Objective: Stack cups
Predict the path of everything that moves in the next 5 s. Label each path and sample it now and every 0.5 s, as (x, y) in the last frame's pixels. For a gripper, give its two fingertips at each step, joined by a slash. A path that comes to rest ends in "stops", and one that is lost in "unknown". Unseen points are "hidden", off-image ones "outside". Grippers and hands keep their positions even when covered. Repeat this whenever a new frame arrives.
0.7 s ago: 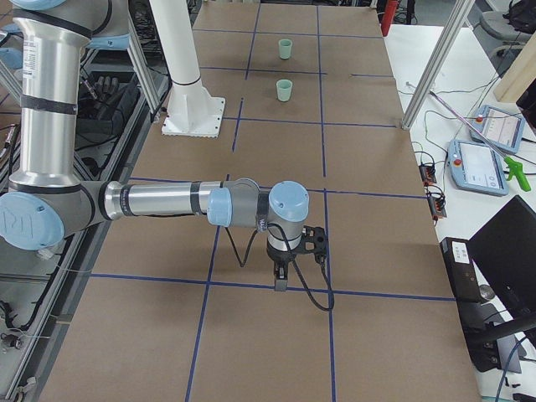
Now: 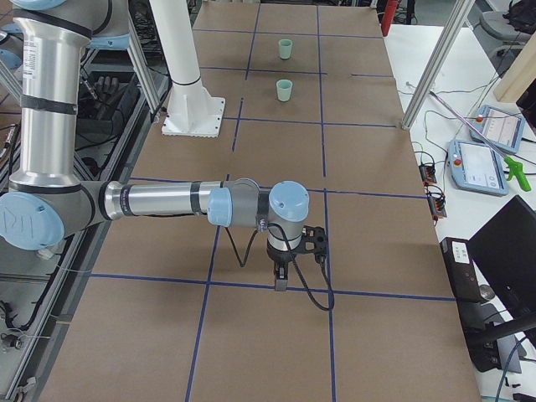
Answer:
mint green cup: (285, 49) (285, 49) (285, 49) (285, 49) (285, 49) (285, 49) (286, 50) (289, 57) (293, 63) (289, 72) (287, 79)
right gripper: outside outside outside (291, 37)/(291, 33) (288, 40)/(288, 36) (286, 43)/(286, 40) (285, 47)/(286, 44) (288, 53)/(288, 50) (290, 59)/(291, 56) (286, 67)/(287, 65) (286, 70)/(287, 66)

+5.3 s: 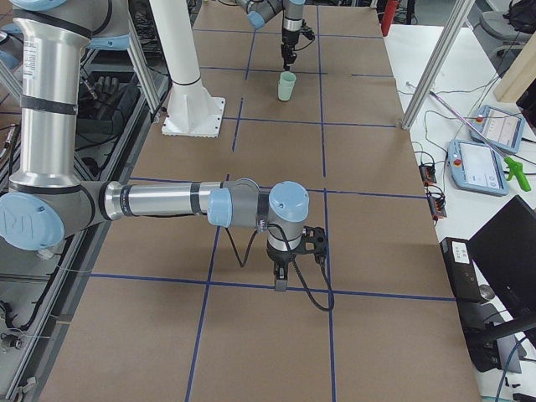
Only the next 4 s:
right gripper: (286, 71)/(287, 65) (290, 55)/(291, 50) (294, 38)/(294, 34) (296, 26)/(296, 23) outside outside outside outside outside

